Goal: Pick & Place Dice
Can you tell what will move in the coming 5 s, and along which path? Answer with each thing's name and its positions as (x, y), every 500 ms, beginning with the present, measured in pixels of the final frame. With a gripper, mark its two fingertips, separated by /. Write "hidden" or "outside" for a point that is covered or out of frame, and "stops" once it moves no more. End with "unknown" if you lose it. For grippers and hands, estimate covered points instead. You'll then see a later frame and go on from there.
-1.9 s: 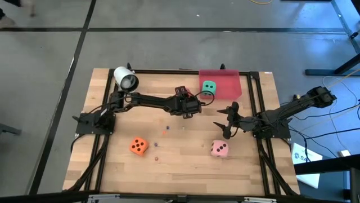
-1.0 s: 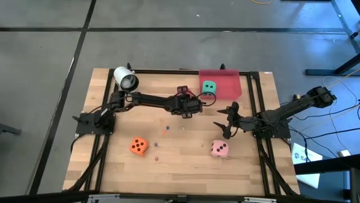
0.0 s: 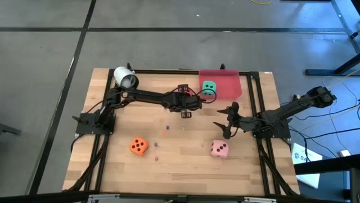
large red die: (188, 94) (194, 86) (204, 72) (211, 69) (213, 69) (212, 71) (211, 74) (210, 75) stops
robot's left gripper: (187, 92)/(187, 93) (194, 83)/(194, 84) (200, 70)/(201, 71) (206, 67)/(206, 67) (207, 65)/(207, 65) (206, 69)/(206, 69) (207, 69)/(207, 72) (205, 63)/(206, 69) (201, 67)/(202, 74) (184, 85)/(185, 92) (166, 101)/(167, 107)
robot's right gripper: (213, 122)/(217, 111) (215, 121)/(219, 111) (216, 125)/(219, 115) (216, 124)/(220, 113) (217, 124)/(220, 114) (217, 124)/(220, 114) (217, 125)/(220, 114) (217, 125)/(220, 114) (216, 124)/(220, 113) (215, 124)/(217, 111) (218, 133)/(217, 119)

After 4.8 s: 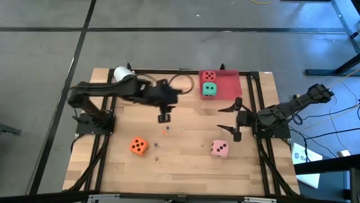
robot's left gripper: (173, 94)/(174, 100) (165, 111)/(166, 117) (168, 119)/(168, 125) (168, 126)/(168, 132) (170, 132)/(170, 138) stops
robot's right gripper: (217, 126)/(218, 112) (216, 141)/(214, 128) (217, 155)/(218, 142) (215, 162)/(218, 150) (217, 160)/(221, 149) (220, 157)/(224, 146) (222, 156)/(225, 145) (223, 154)/(226, 143) (221, 151)/(223, 141) (222, 148)/(223, 144) (222, 149)/(224, 145)

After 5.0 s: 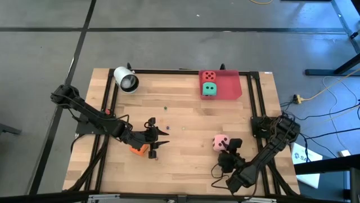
large pink die: (221, 143) (221, 143) (221, 144) (216, 130) (219, 105) (215, 84) (222, 72) (225, 73) (223, 76) stops
robot's left gripper: (170, 131)/(171, 137) (170, 131)/(171, 137) (170, 131)/(171, 137) (170, 131)/(171, 137) (170, 131)/(171, 137) (170, 129)/(171, 135) (170, 128)/(171, 134) (170, 123)/(171, 129) stops
robot's right gripper: (222, 149)/(224, 145) (223, 150)/(224, 146) (224, 148)/(224, 145) (219, 134)/(220, 131) (221, 109)/(222, 106) (216, 87)/(216, 85) (224, 74)/(224, 72) (227, 76)/(228, 75) (225, 78)/(225, 77) stops

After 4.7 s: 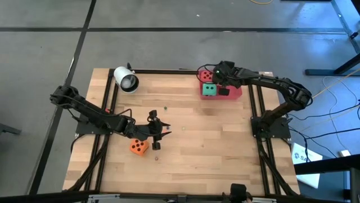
robot's left gripper: (171, 121)/(172, 127) (171, 121)/(172, 127) (171, 122)/(172, 127) (171, 122)/(172, 127) (171, 122)/(172, 127) (171, 122)/(172, 127) (171, 122)/(172, 127) (171, 122)/(172, 128) (171, 121)/(172, 127) (167, 123)/(167, 128) (150, 132)/(150, 137)
robot's right gripper: (222, 78)/(222, 77) (222, 78)/(222, 77) (222, 80)/(223, 76) (221, 81)/(223, 74) (221, 80)/(223, 73) (223, 84)/(223, 82) (222, 86)/(222, 86) (223, 83)/(223, 83) (224, 83)/(224, 82) (210, 92)/(211, 87) (202, 114)/(200, 105)

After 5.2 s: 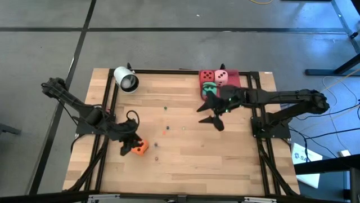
large orange die: (139, 146) (139, 146) (139, 146) (147, 143) (157, 140) (167, 137) (173, 135) stops
tiny gray die: (156, 144) (156, 144) (156, 144) (157, 144) (167, 143) (176, 142) (182, 141) hidden hidden hidden hidden
robot's left gripper: (143, 139)/(143, 143) (126, 148)/(128, 152) (128, 143)/(129, 148) (142, 140)/(142, 145) (156, 130)/(156, 135) (167, 129)/(166, 134) (162, 125)/(162, 130) (156, 124)/(155, 130) (154, 125)/(153, 131) (152, 125)/(152, 131) (155, 126)/(155, 132)
robot's right gripper: (198, 122)/(197, 112) (187, 134)/(187, 123) (183, 136)/(184, 125) (184, 137)/(184, 126) (185, 138)/(186, 127) (187, 137)/(187, 126) (187, 138)/(187, 127) (180, 139)/(181, 128) (170, 145)/(170, 134) (172, 146)/(173, 136) (174, 146)/(175, 136)

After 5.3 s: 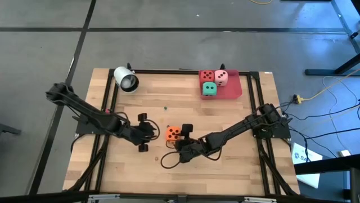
robot's left gripper: (158, 127)/(158, 132) (165, 130)/(165, 135) (172, 131)/(172, 136) (174, 132)/(173, 137) (175, 133)/(174, 139) (175, 136)/(174, 141) (173, 137)/(172, 142) (167, 137)/(165, 143) stops
robot's right gripper: (174, 144)/(175, 134) (176, 145)/(176, 135) (179, 145)/(179, 136) (180, 143)/(181, 134) (181, 141)/(181, 133) (183, 141)/(182, 133) (182, 139)/(181, 132) (182, 138)/(181, 133) stops

